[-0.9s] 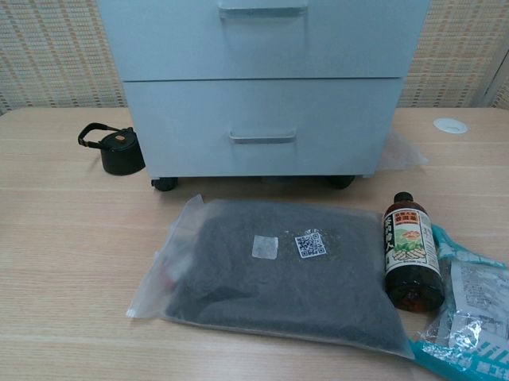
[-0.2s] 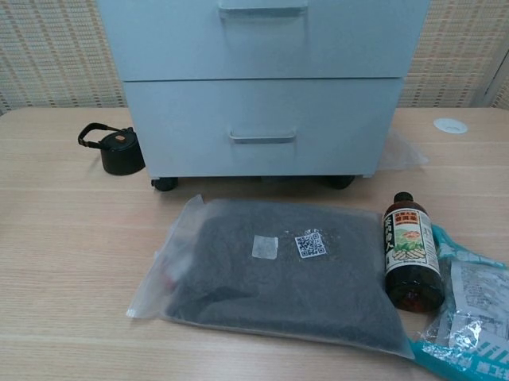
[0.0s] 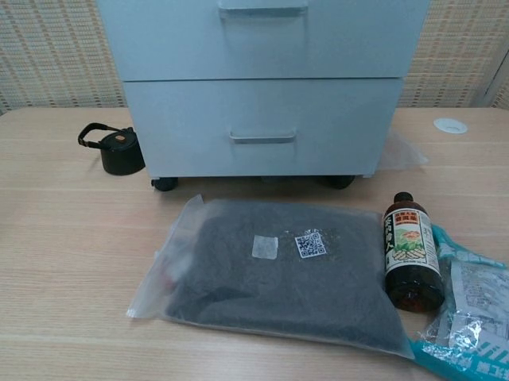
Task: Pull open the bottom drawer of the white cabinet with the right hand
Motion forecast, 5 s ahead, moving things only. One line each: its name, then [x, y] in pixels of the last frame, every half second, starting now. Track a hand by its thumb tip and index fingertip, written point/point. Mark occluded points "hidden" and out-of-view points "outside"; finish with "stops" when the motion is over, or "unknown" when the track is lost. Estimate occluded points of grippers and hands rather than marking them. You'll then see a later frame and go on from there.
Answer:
white drawer with handle: [263, 126] [263, 126] [263, 126] [263, 126] [263, 126] [263, 128] [263, 134] [264, 141] [265, 150] [265, 159] [266, 166]
five-fingered robot hand: outside [444, 144]/[392, 117] [364, 122]/[312, 110] [320, 128]/[274, 116] [302, 142]/[261, 130] [301, 151]/[262, 138] [309, 161]/[262, 149] [314, 176]/[262, 163] [321, 191]/[263, 178] [324, 210]/[262, 196] [328, 229]/[257, 215]

